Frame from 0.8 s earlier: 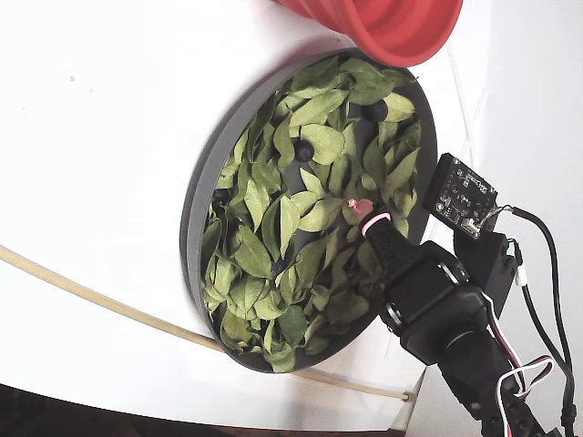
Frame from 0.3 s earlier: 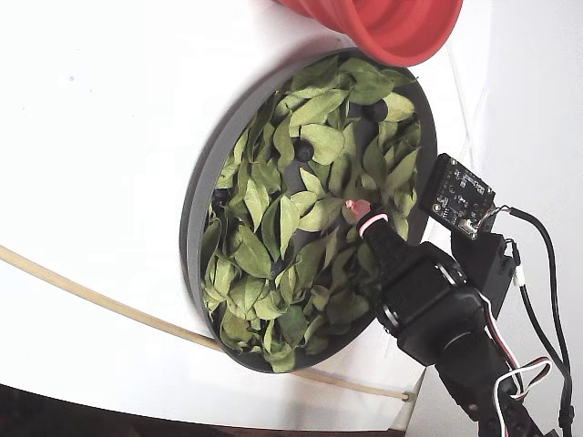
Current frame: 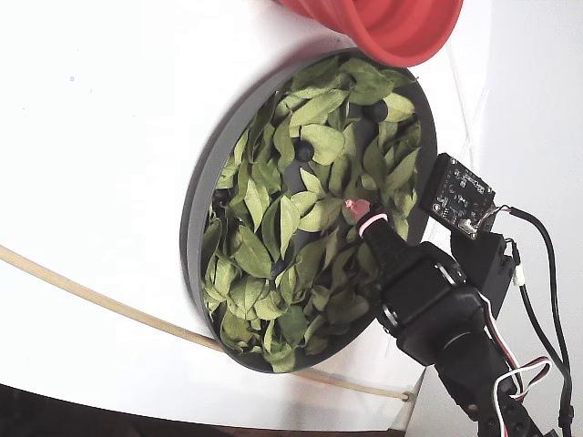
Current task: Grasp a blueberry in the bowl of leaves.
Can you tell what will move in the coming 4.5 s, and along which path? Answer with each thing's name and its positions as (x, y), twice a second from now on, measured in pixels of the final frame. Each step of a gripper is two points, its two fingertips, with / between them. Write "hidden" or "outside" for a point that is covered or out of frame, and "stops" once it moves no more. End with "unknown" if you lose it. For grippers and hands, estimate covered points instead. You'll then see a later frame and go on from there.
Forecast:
dark blueberry: (303, 150) (303, 150) (303, 150) (303, 150) (303, 150) (303, 150) (302, 149) (300, 144) (298, 139) (299, 138)
black gripper with pink tip: (351, 205)/(369, 198) (347, 199)/(365, 194) (335, 188)/(354, 183) (322, 175)/(343, 171) (309, 164)/(331, 161) (295, 160)/(317, 157) (289, 152)/(311, 149) (287, 140)/(309, 138) (285, 133)/(306, 131) (289, 135)/(304, 132)

